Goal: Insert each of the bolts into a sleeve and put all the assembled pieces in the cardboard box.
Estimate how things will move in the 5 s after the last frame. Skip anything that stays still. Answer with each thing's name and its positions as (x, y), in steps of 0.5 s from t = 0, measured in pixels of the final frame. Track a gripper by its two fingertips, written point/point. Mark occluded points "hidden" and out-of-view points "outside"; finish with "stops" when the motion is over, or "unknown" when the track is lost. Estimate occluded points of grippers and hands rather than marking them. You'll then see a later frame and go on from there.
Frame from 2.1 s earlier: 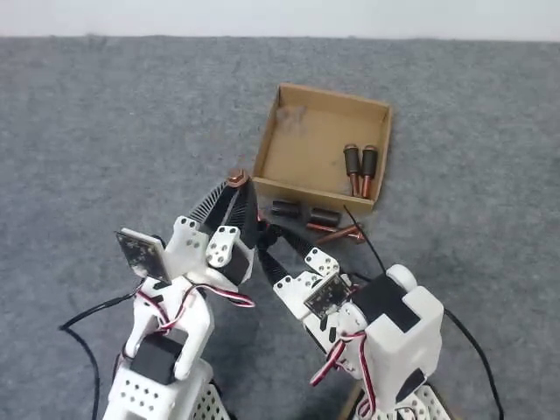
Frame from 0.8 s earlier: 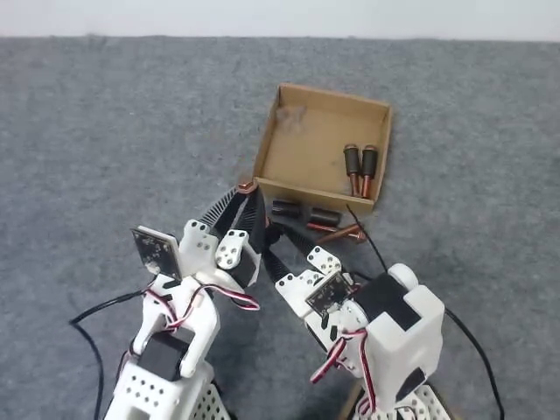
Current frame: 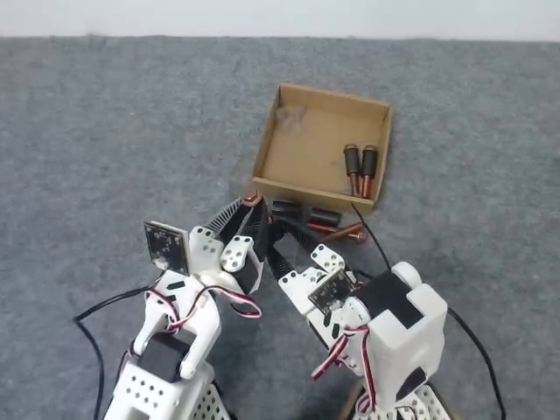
copper bolt: (262, 215) (268, 225) (274, 230) (280, 229) (285, 228) (292, 224) (300, 220) (321, 180) (323, 148) (320, 120) (319, 119)
black sleeve: (274, 231) (276, 230) (278, 229) (281, 227) (284, 224) (290, 220) (298, 217) (321, 179) (323, 146) (319, 116) (317, 114)
left gripper: (244, 199)/(263, 199) (252, 213)/(270, 212) (259, 220)/(276, 220) (262, 215)/(283, 217) (240, 205)/(262, 206) (209, 199)/(225, 198) (156, 229)/(165, 228) (145, 237)/(152, 237) stops
right gripper: (267, 238)/(282, 222) (270, 237)/(284, 221) (272, 236)/(287, 220) (275, 234)/(290, 220) (276, 230)/(293, 218) (282, 225)/(300, 215) (289, 220)/(307, 211) (310, 181)/(331, 175) (312, 148)/(333, 141) (308, 121)/(329, 112) (307, 124)/(327, 117)

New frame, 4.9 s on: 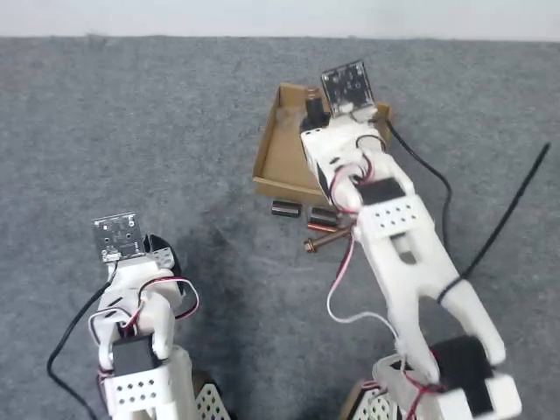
copper bolt: (318, 114) (325, 139) (328, 160) (335, 170) (334, 171) stops
black sleeve: (316, 109) (323, 131) hidden hidden hidden hidden (329, 171) stops
right gripper: (305, 120)/(326, 113) (316, 139)/(334, 134) (319, 157)/(337, 153) (326, 166)/(344, 164) (329, 164)/(350, 161) (332, 161)/(356, 159) (334, 161)/(362, 159) (342, 190)/(370, 186) (364, 257)/(391, 253) (364, 260)/(390, 253) (364, 263)/(389, 254)

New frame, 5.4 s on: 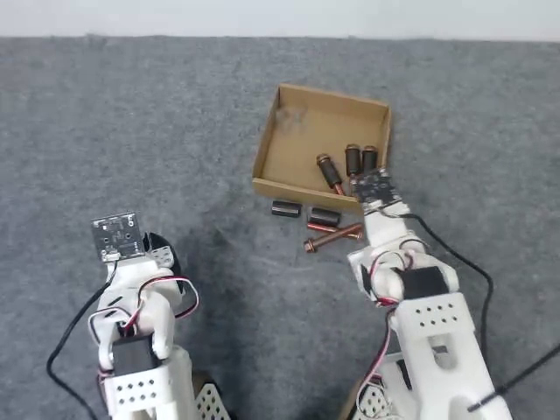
right gripper: (364, 265)/(388, 255) (336, 237)/(359, 226) (302, 227)/(320, 209) (287, 223)/(299, 200) (283, 221)/(291, 197) (283, 220)/(287, 198) (285, 217)/(288, 200) (287, 215)/(291, 198) (303, 221)/(311, 206) (341, 245)/(353, 234) (381, 264)/(398, 258)

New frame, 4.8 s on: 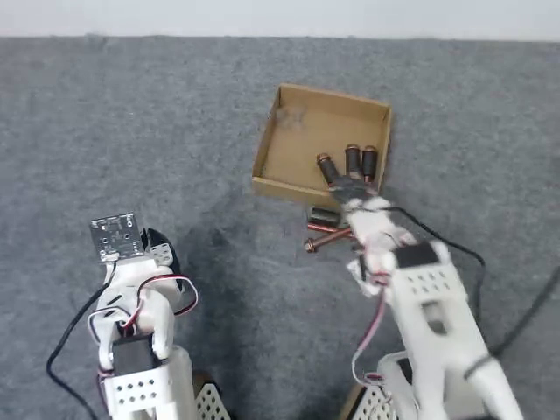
copper bolt: (333, 237) (333, 237) (333, 237) (333, 237) (333, 237) (333, 237) (333, 237) hidden hidden (261, 261) (261, 263)
left gripper: (143, 229)/(150, 228) (145, 233)/(153, 232) (155, 226)/(168, 224) (175, 203)/(201, 199) (235, 215)/(256, 221) (296, 227)/(311, 242) (317, 234)/(323, 244) (303, 227)/(309, 238) (276, 241)/(283, 251) (247, 260)/(253, 270) (248, 262)/(254, 272)
right gripper: (363, 259)/(379, 250) (409, 272)/(426, 270) (436, 281)/(454, 282) (436, 282)/(453, 283) (436, 281)/(453, 283) (436, 281)/(453, 283) (432, 280)/(450, 281) stops

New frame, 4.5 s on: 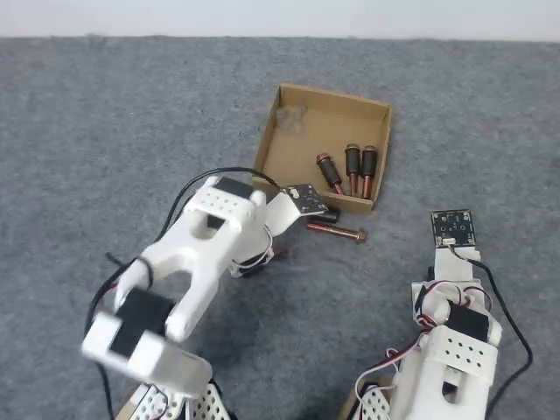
copper bolt: (261, 261) (261, 263) (261, 265) (259, 260) (253, 246) (252, 233) (256, 222) (256, 216) stops
left gripper: (247, 260)/(253, 270) (248, 262)/(254, 272) (249, 263)/(256, 274) (247, 257)/(254, 268) (241, 240)/(248, 252) (236, 226)/(246, 236) (240, 215)/(251, 213) (240, 210)/(252, 202) (238, 209)/(251, 201) (237, 210)/(263, 195) (235, 216)/(260, 200)

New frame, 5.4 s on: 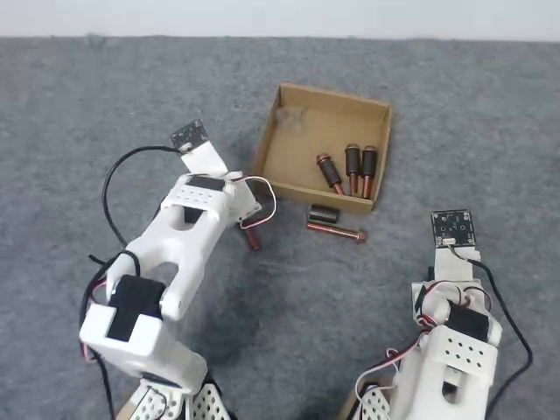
black sleeve: hidden hidden hidden hidden hidden hidden hidden (409, 186) (394, 171) (377, 154) (348, 137)
copper bolt: (246, 224) (220, 248) (205, 268) (206, 265) (197, 256) hidden (164, 241) stops
left gripper: (235, 217)/(248, 212) (215, 236)/(228, 236) (202, 251)/(215, 254) (202, 249)/(215, 252) (189, 244)/(203, 246) (162, 235)/(176, 234) (157, 225)/(172, 224) stops
right gripper: (431, 280)/(449, 281) (431, 280)/(449, 281) (431, 280)/(449, 281) (431, 280)/(449, 281) (431, 280)/(449, 281) (427, 267)/(444, 267) (420, 228)/(438, 227) (399, 192)/(418, 187) (384, 177)/(405, 172) (366, 160)/(387, 154) (337, 143)/(358, 138)

